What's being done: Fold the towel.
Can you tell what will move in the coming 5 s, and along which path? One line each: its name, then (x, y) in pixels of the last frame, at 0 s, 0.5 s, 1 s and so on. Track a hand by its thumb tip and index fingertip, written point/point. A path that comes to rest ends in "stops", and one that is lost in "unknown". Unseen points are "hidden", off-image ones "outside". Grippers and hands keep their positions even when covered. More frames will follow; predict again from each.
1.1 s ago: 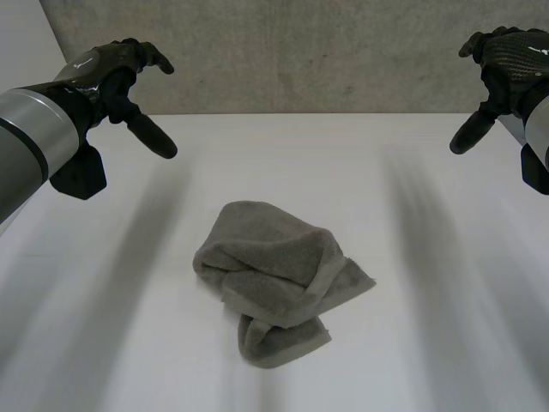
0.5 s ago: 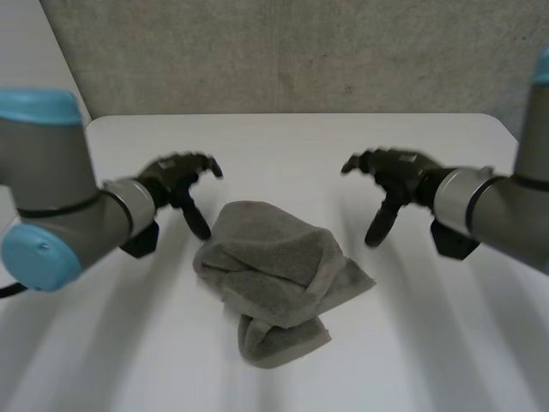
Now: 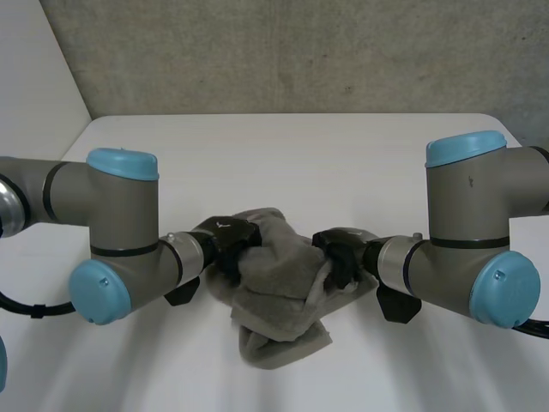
gray towel: (281, 282) (267, 253) (258, 254) stops
left robot hand: (236, 282)/(256, 247) (233, 272)/(256, 232) (227, 324)/(256, 267) (209, 232)/(232, 182) (210, 232)/(229, 200) (206, 222)/(221, 199) (209, 230)/(229, 197) (204, 230)/(221, 211) (193, 246)/(219, 213) (181, 262)/(216, 215) (166, 298)/(211, 254)
right robot hand: (341, 284)/(319, 249) (351, 235)/(322, 205) (372, 276)/(332, 242) (380, 280)/(348, 223) (388, 307)/(359, 253) (389, 310)/(364, 253) (391, 311)/(366, 255) (396, 312)/(370, 255) (404, 318)/(374, 260) (413, 325)/(378, 264) (416, 329)/(380, 267)

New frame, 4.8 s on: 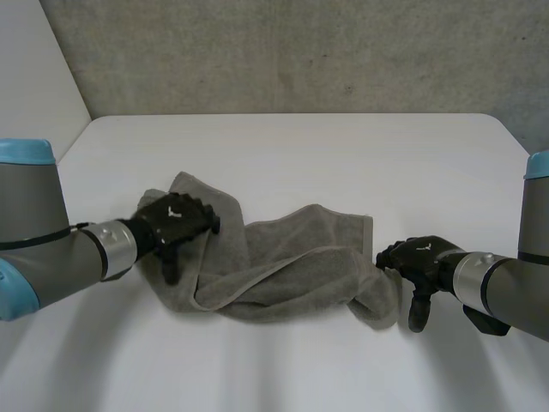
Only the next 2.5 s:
left robot hand: (172, 282)/(215, 231) (159, 309)/(201, 276) (152, 289)/(172, 274) (134, 281)/(150, 264) (140, 309)/(178, 260) (151, 300)/(171, 276)
right robot hand: (416, 328)/(380, 266) (414, 329)/(379, 266) (401, 320)/(369, 254) (357, 306)/(330, 243) (345, 304)/(324, 259) (351, 313)/(322, 255)

